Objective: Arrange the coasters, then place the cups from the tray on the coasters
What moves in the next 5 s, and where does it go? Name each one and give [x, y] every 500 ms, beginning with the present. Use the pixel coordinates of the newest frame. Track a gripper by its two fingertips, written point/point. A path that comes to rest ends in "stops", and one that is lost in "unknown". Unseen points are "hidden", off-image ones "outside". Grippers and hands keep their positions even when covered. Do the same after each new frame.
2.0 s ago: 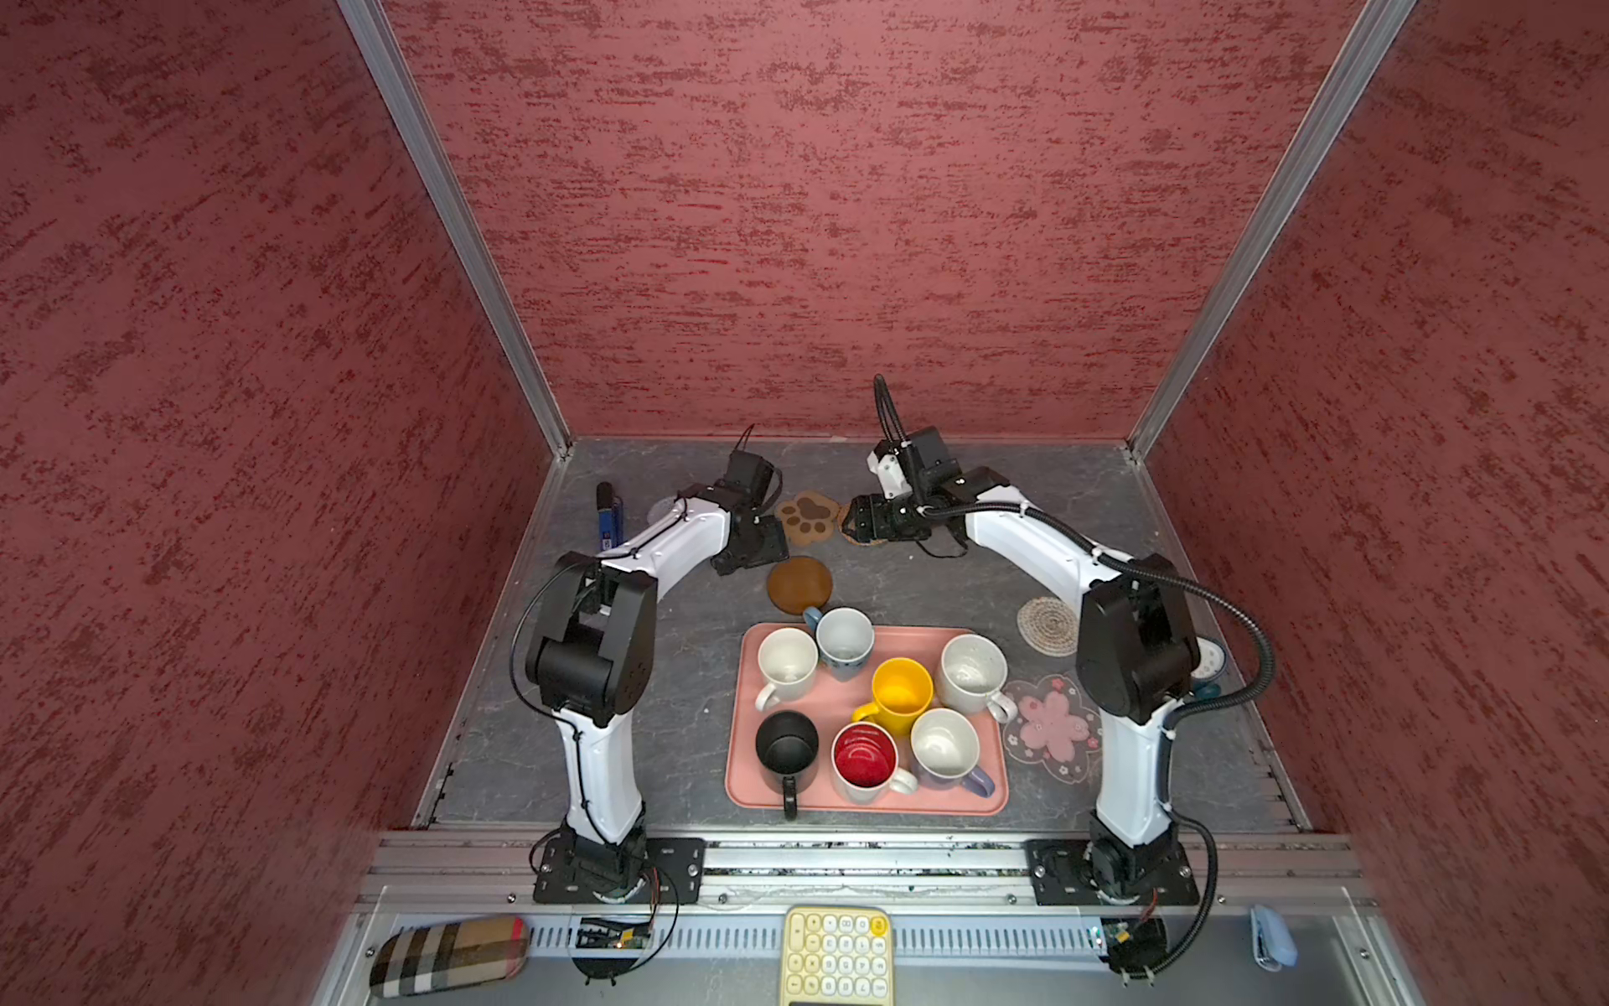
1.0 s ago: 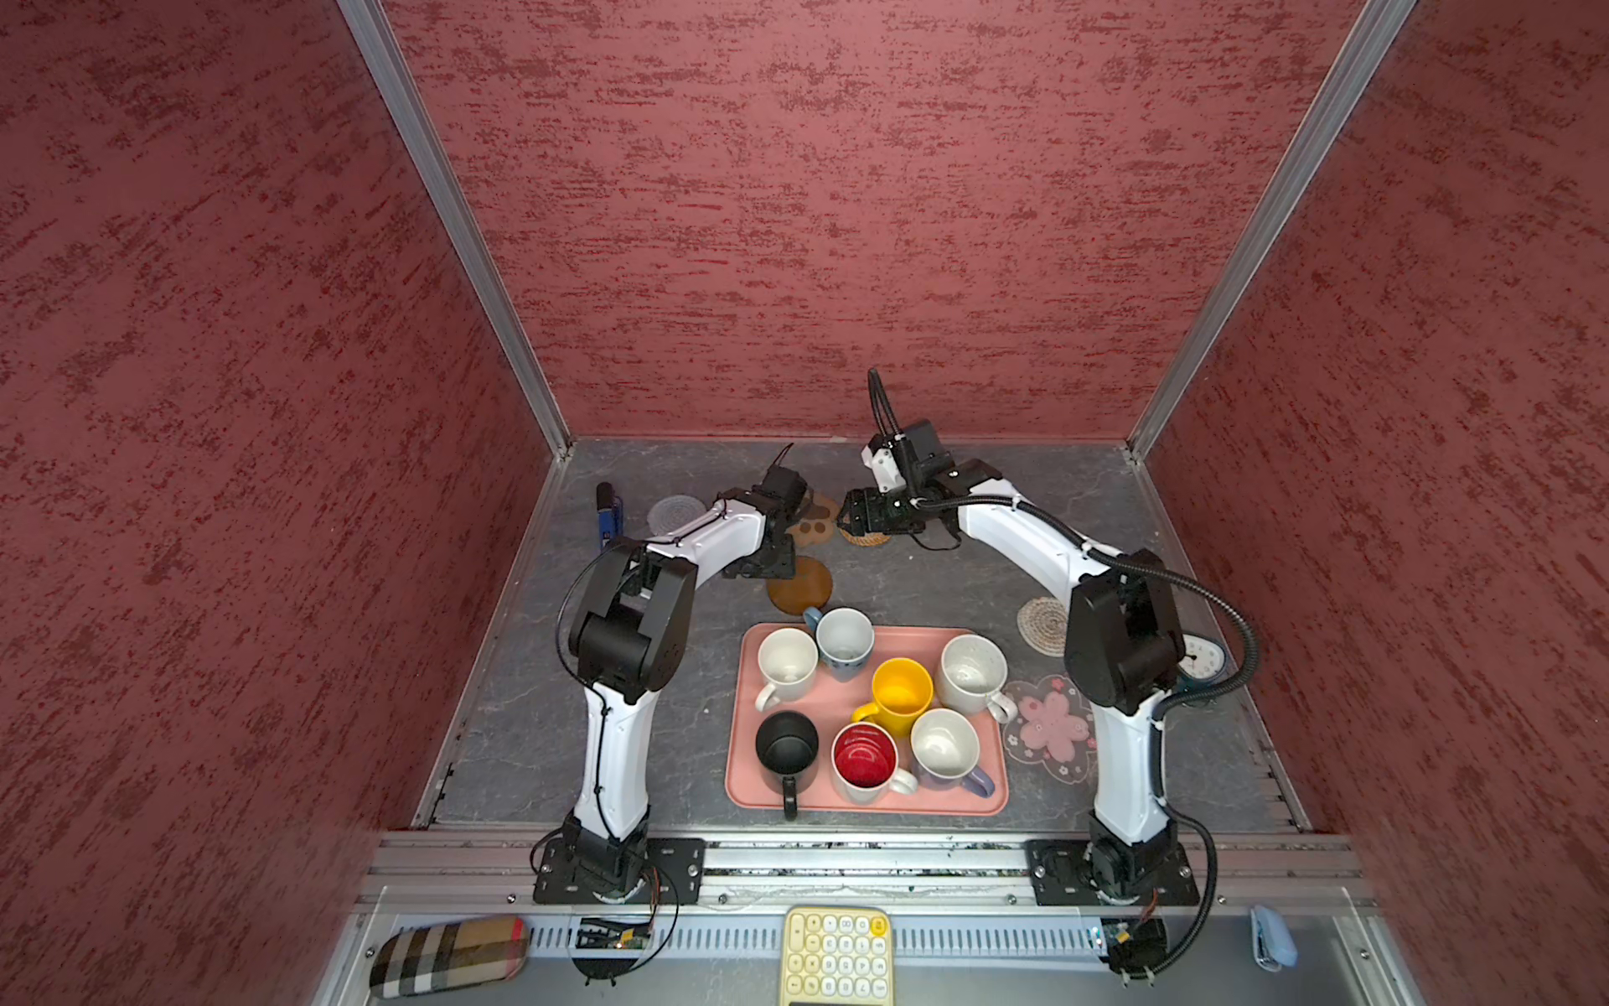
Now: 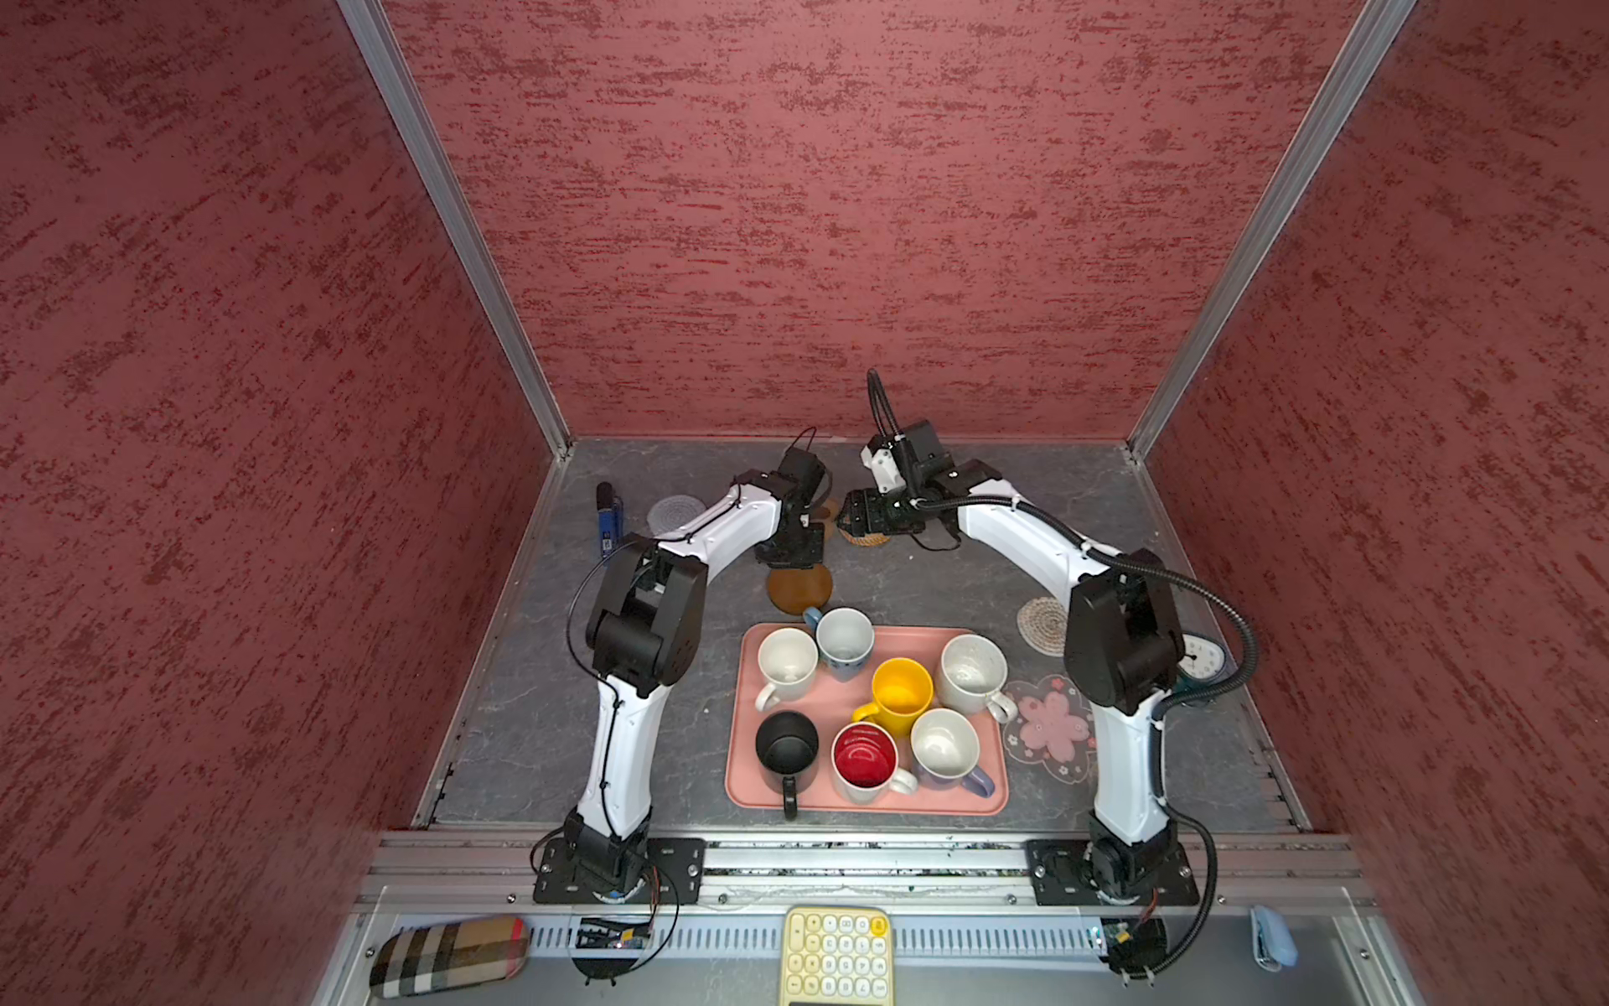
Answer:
robot's left gripper: [795, 563]/[808, 563] [791, 571]/[804, 571] [761, 564]/[775, 563] [759, 562]/[775, 561] [774, 567]/[796, 566] [744, 567]/[790, 557] [716, 580]/[770, 562] [706, 596]/[761, 576] stops
robot's right gripper: [843, 521]/[881, 519] [844, 526]/[882, 525] [844, 526]/[882, 525] [838, 517]/[876, 517] [831, 513]/[869, 515] [829, 568]/[866, 570] [808, 589]/[843, 589] [788, 576]/[822, 579] [771, 562]/[804, 566] [814, 572]/[850, 577] [820, 586]/[855, 594]

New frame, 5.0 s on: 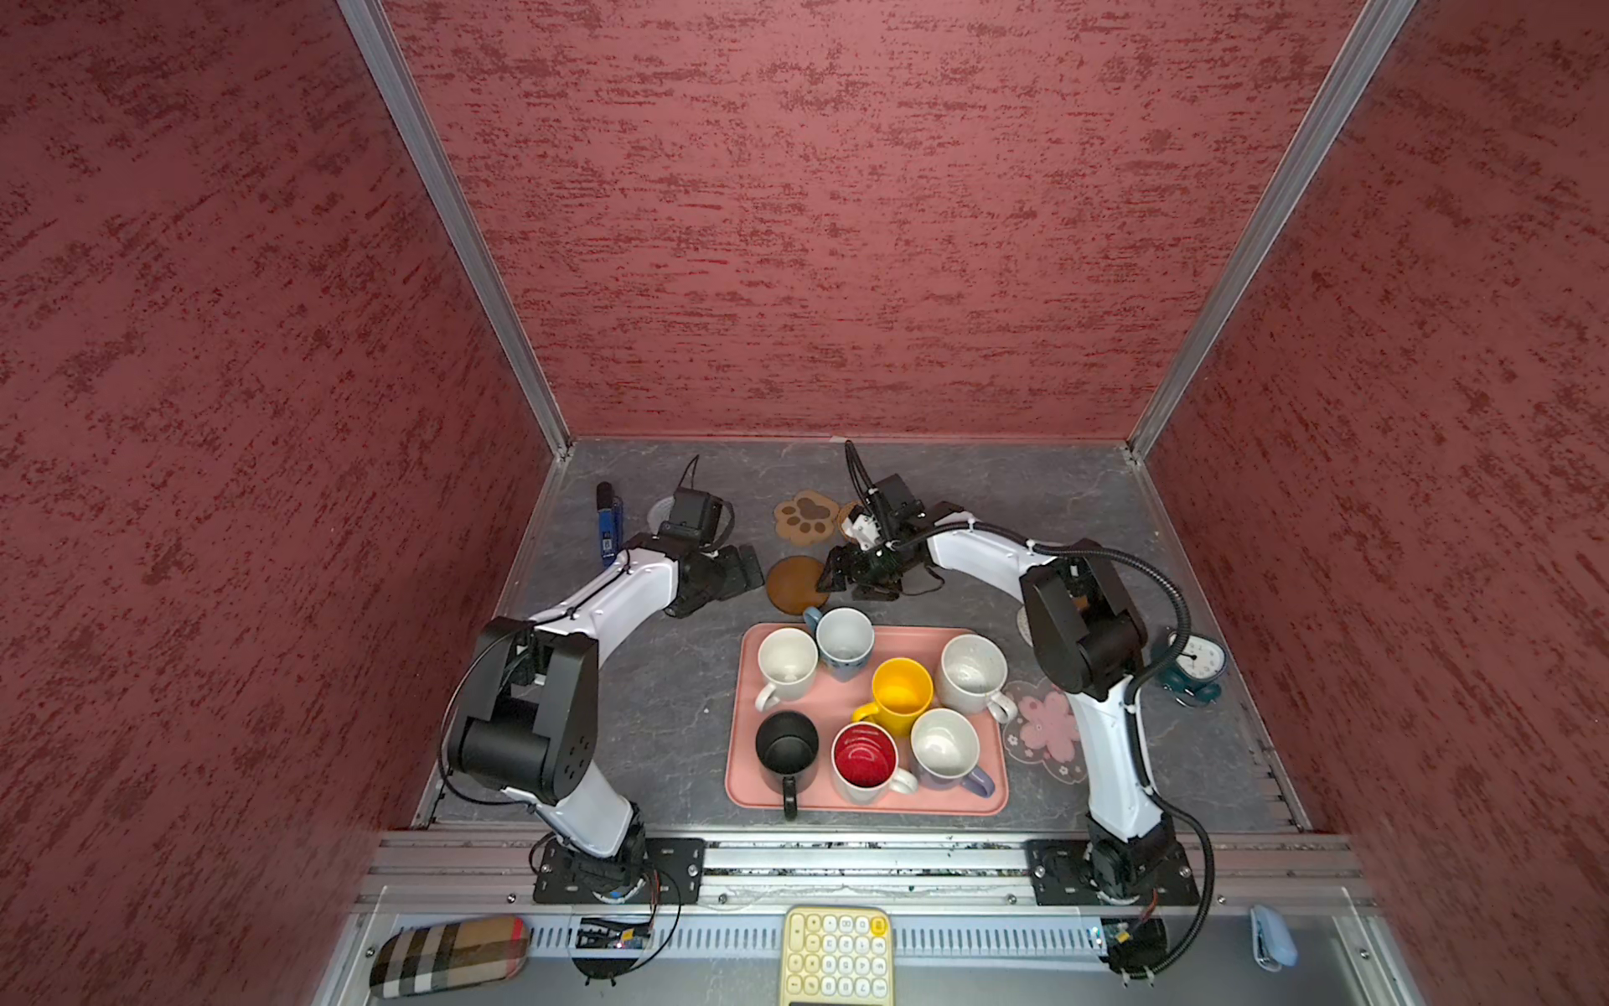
dark brown round wooden coaster: [797, 586] [792, 586] [762, 569] [737, 556] [738, 556] [739, 554] [741, 549] hidden hidden hidden hidden
robot's left gripper: [704, 598]/[757, 576] [698, 611]/[752, 588] [691, 621]/[744, 597] [687, 621]/[734, 597] [694, 615]/[736, 592] [709, 611]/[752, 595] [716, 607]/[759, 596] [718, 584]/[754, 573] [727, 560]/[761, 549] [726, 552]/[760, 541] [724, 538]/[774, 524]
robot's right gripper: [820, 586]/[855, 594] [797, 589]/[830, 599] [763, 582]/[795, 592] [737, 563]/[768, 572] [760, 543]/[789, 554] [847, 514]/[877, 517] [889, 547]/[922, 548] [918, 549]/[949, 554] [925, 547]/[954, 553] [928, 548]/[957, 556] [944, 548]/[978, 559]

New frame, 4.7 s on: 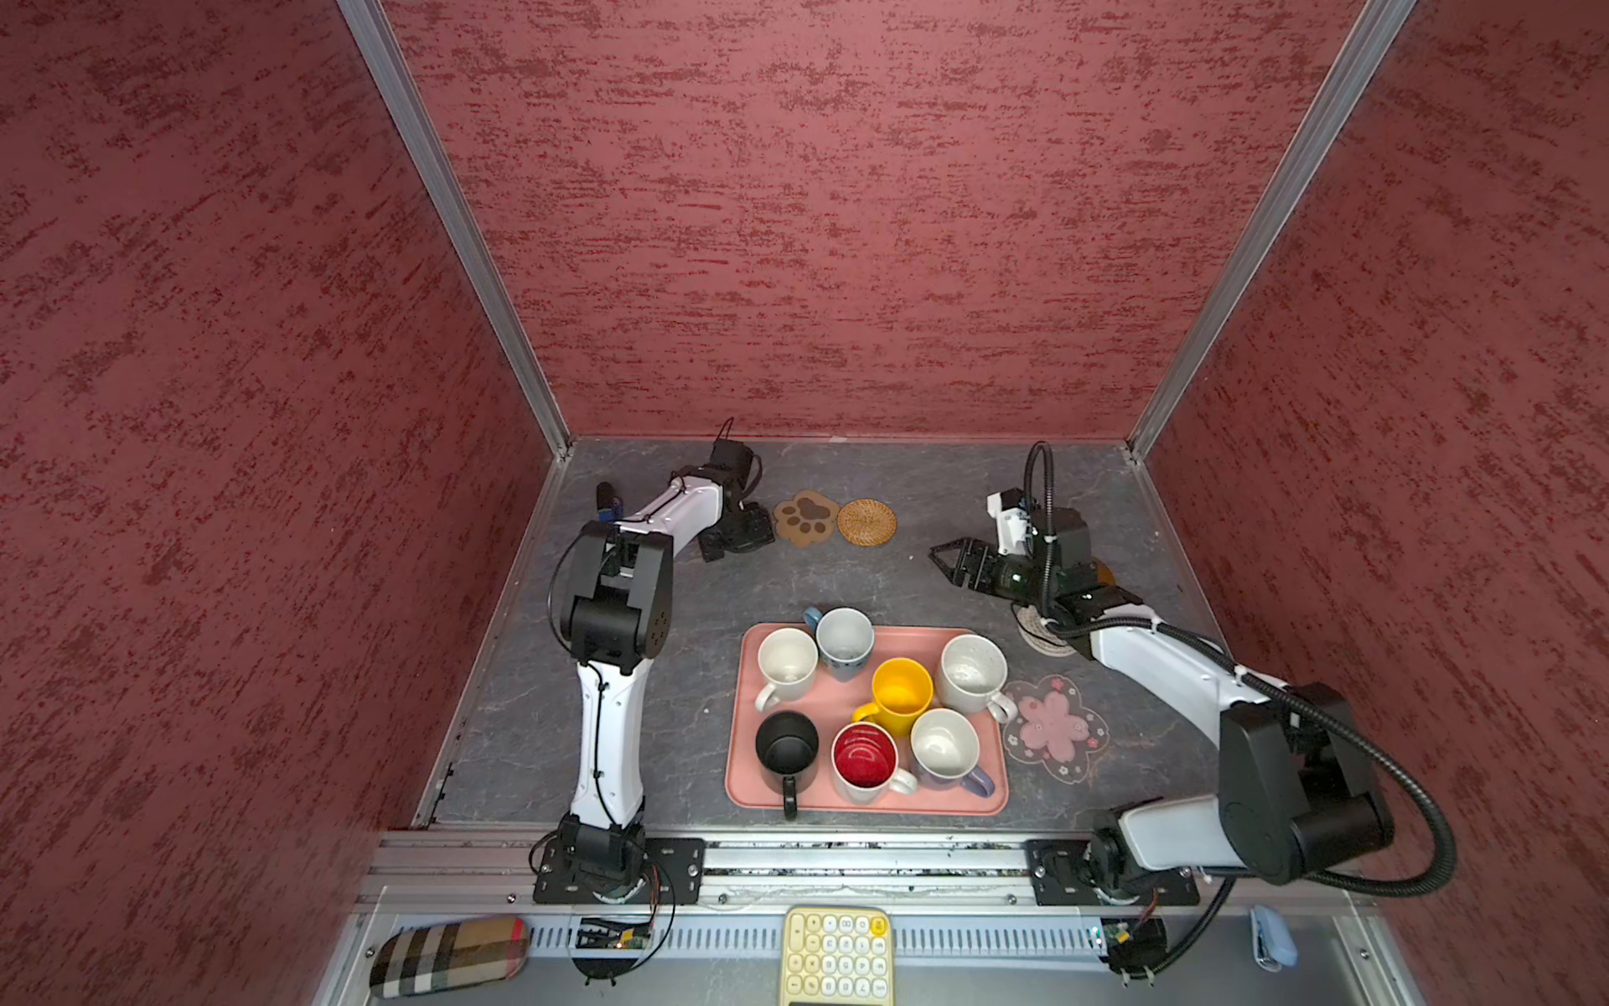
cream woven round coaster: [1048, 626] [1048, 626] [1048, 626] [1045, 621] [1035, 606] [1005, 577] [968, 541] [935, 523] [920, 518] [926, 524] [930, 528]
robot's left gripper: [725, 553]/[766, 540] [722, 516]/[777, 500] [747, 555]/[809, 547] [734, 587]/[798, 581] [733, 598]/[797, 592] [725, 609]/[790, 603] [704, 640]/[768, 630] [693, 644]/[759, 632] [697, 645]/[762, 632] [707, 636]/[772, 624] [704, 614]/[770, 603]
robot's right gripper: [932, 551]/[964, 560] [969, 549]/[1005, 565] [1014, 593]/[1050, 621] [1023, 593]/[1057, 625] [1013, 575]/[1046, 605] [978, 547]/[1010, 573] [943, 515]/[974, 537] [911, 498]/[941, 519] [896, 492]/[926, 512] [902, 502]/[933, 522] [909, 483]/[943, 500]

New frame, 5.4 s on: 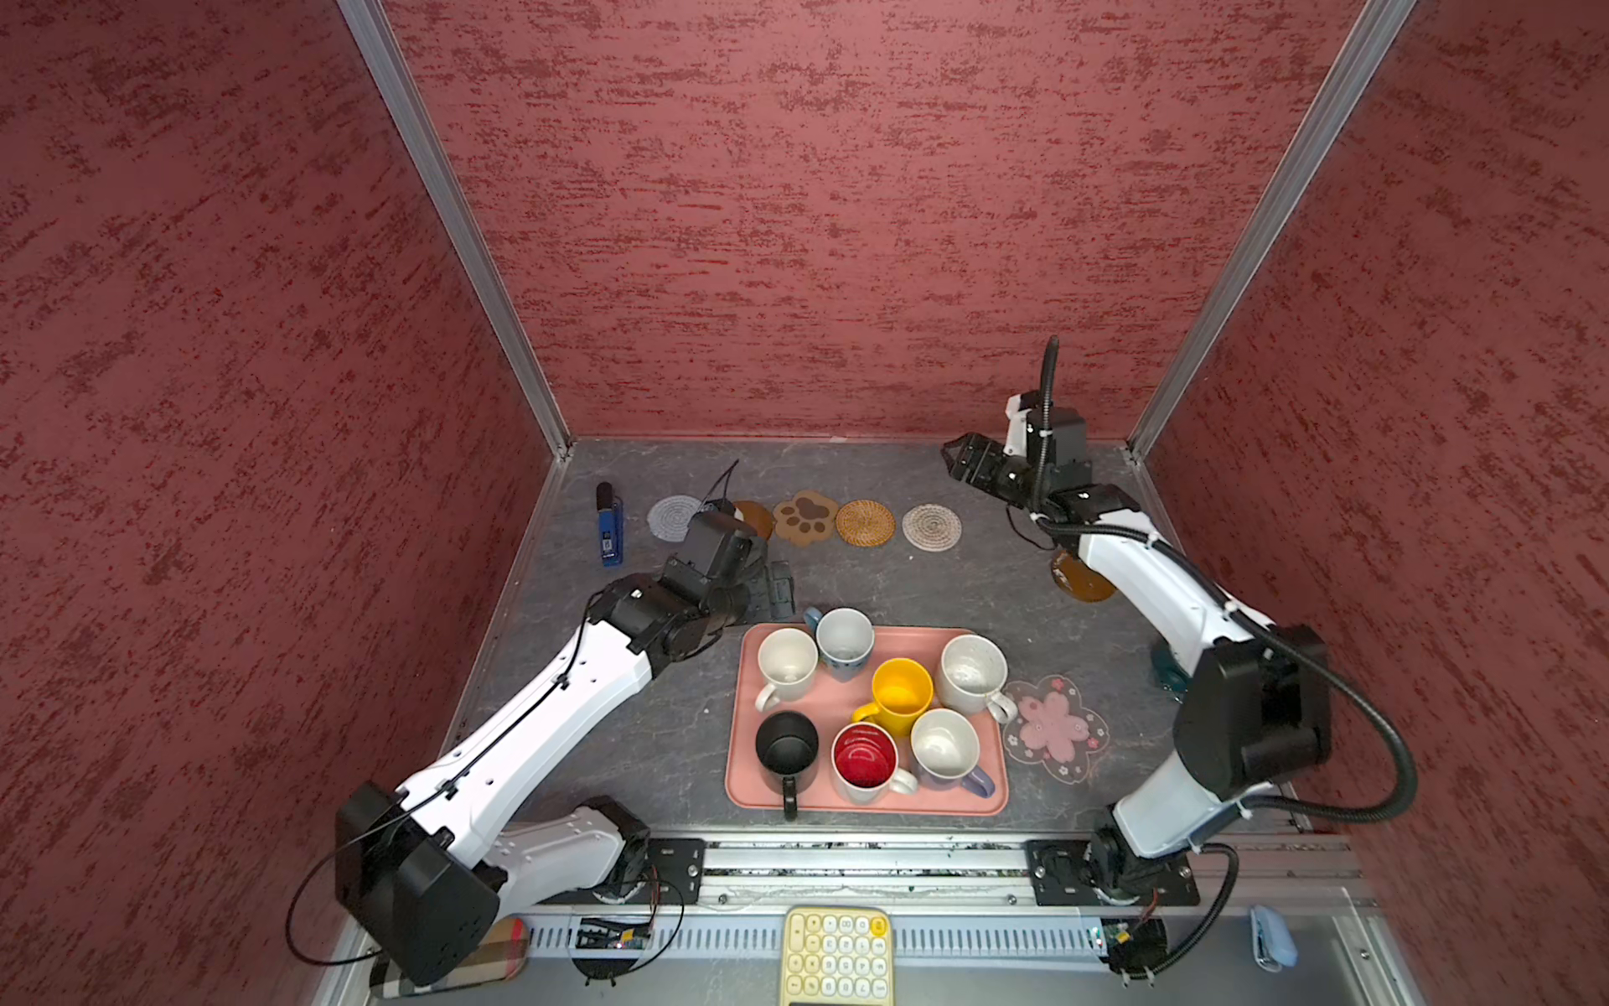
glossy amber round coaster: [1084, 573] [1084, 573] [1084, 573] [1084, 573] [1084, 573] [1084, 571] [1067, 565] [1039, 557] [1031, 556] [1031, 556] [1019, 547]
robot's left gripper: [725, 593]/[791, 585] [766, 571]/[829, 566] [788, 561]/[848, 556] [780, 575]/[836, 567] [771, 583]/[824, 572] [767, 579]/[820, 566] [762, 581]/[814, 566] [759, 582]/[810, 566] stops
robot's right gripper: [948, 447]/[989, 466] [1066, 513]/[1103, 546] [1120, 556]/[1146, 594] [1116, 566]/[1140, 600] [1106, 573]/[1128, 606] [1103, 566]/[1122, 595] [1085, 551]/[1105, 575] [1051, 540]/[1073, 562] [1046, 546]/[1070, 570] [1042, 561]/[1063, 583] [1029, 552]/[1046, 570]

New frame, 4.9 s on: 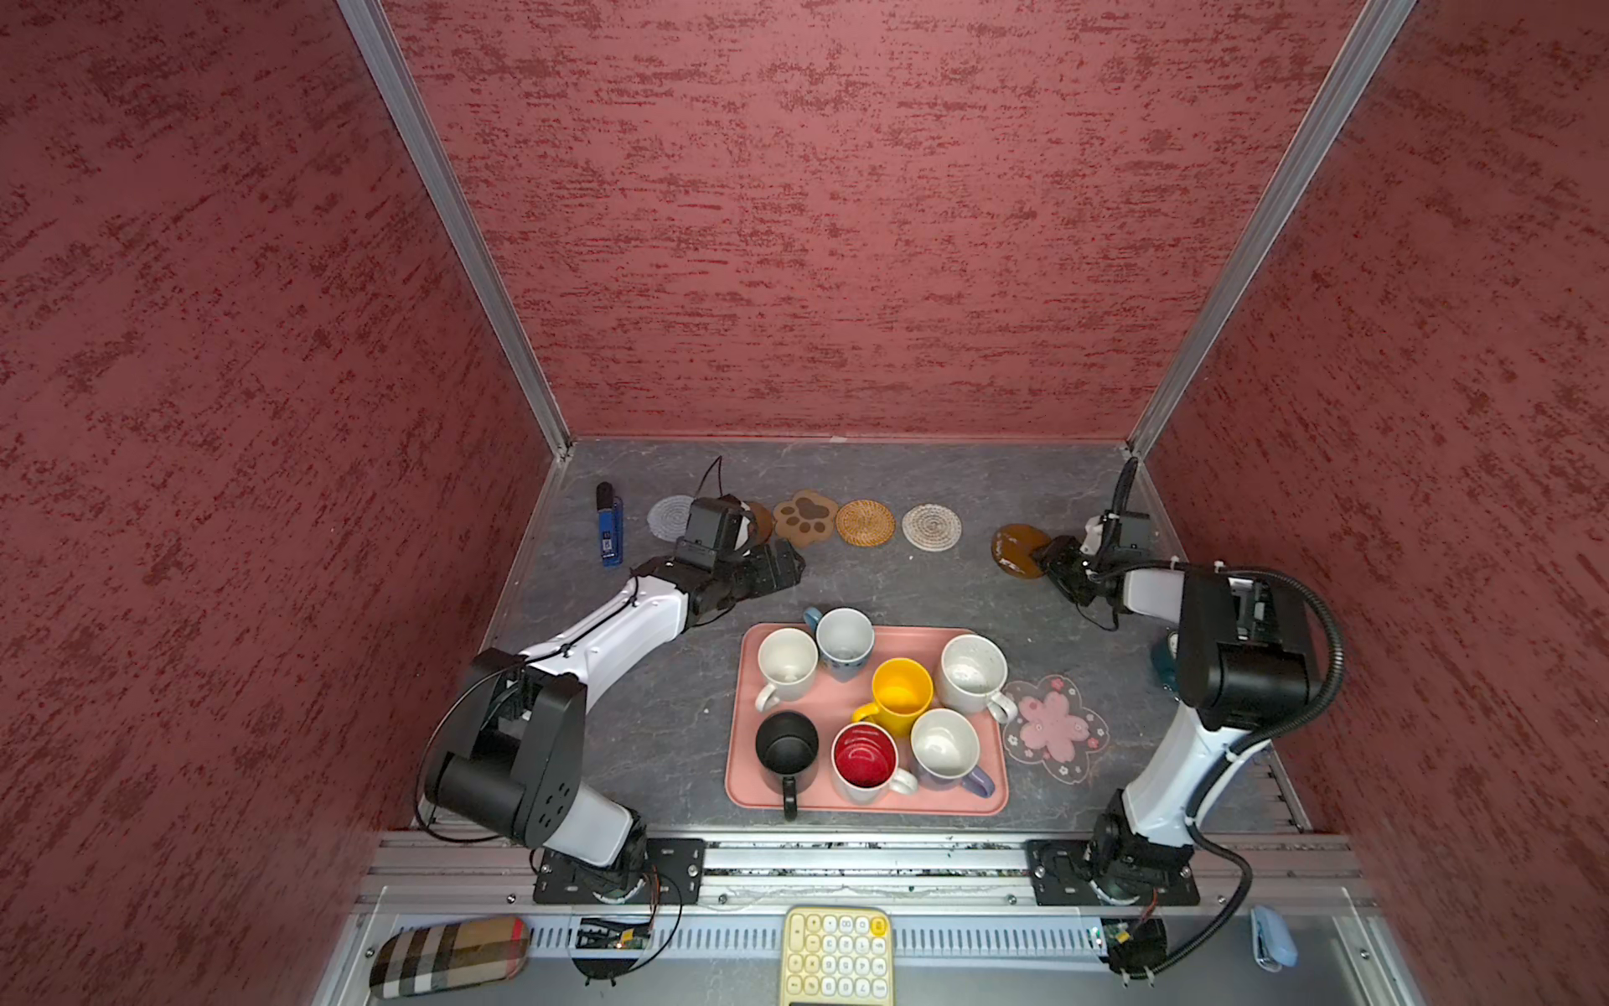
glossy amber round coaster: [1021, 548] [1007, 539] [1003, 536] [1003, 536] [998, 527] stops
robot's left gripper: [752, 581]/[802, 563] [747, 582]/[797, 563] [747, 581]/[796, 562] [747, 584]/[796, 564] [745, 584]/[794, 564] [746, 584]/[796, 565] [755, 586]/[810, 572] [757, 608]/[815, 597] [753, 610]/[812, 598] [750, 613]/[808, 601] [737, 608]/[795, 593]
robot's right gripper: [1032, 553]/[1049, 572] [1018, 540]/[1033, 558] [1016, 536]/[1033, 555] [1012, 549]/[1029, 568] [998, 537]/[1015, 555] [1009, 544]/[1031, 565] [1033, 576]/[1061, 601] [1048, 640]/[1081, 676] [1044, 669]/[1077, 715] [1032, 673]/[1061, 721] [1021, 633]/[1046, 679]

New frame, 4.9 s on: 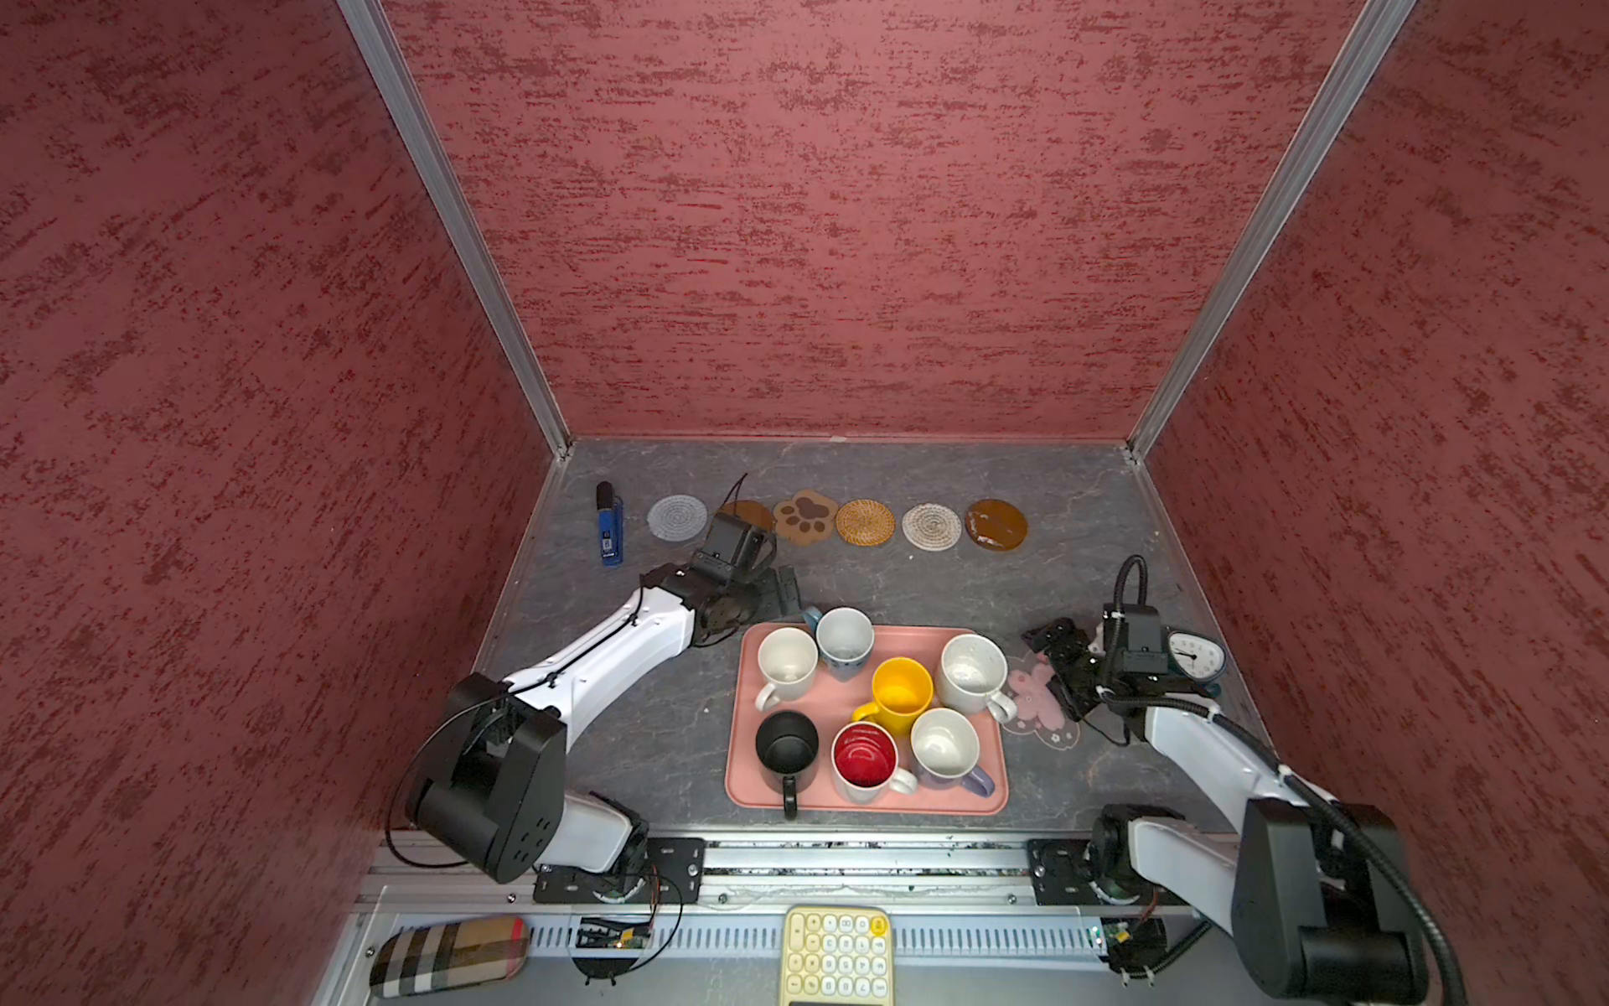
pink flower-shaped coaster: [1041, 699] [1041, 685] [1041, 677] [1041, 676] [1041, 674] [1039, 670] [1035, 653] [1030, 633] [1029, 622] [1028, 615] [1028, 607]
robot's left gripper: [739, 609]/[797, 595] [734, 607]/[791, 591] [729, 604]/[786, 588] [728, 605]/[785, 589] [720, 610]/[778, 593] [715, 610]/[774, 594] [712, 611]/[770, 593] [702, 612]/[760, 594] stops
robot's right gripper: [1023, 639]/[1047, 685] [1015, 597]/[1038, 641] [1036, 597]/[1065, 641] [1024, 649]/[1057, 692] [1005, 684]/[1039, 729] [1005, 669]/[1032, 717] [1010, 648]/[1035, 698] [1031, 616]/[1051, 666] [1044, 605]/[1066, 654] [1011, 620]/[1037, 661] [988, 607]/[1011, 647]

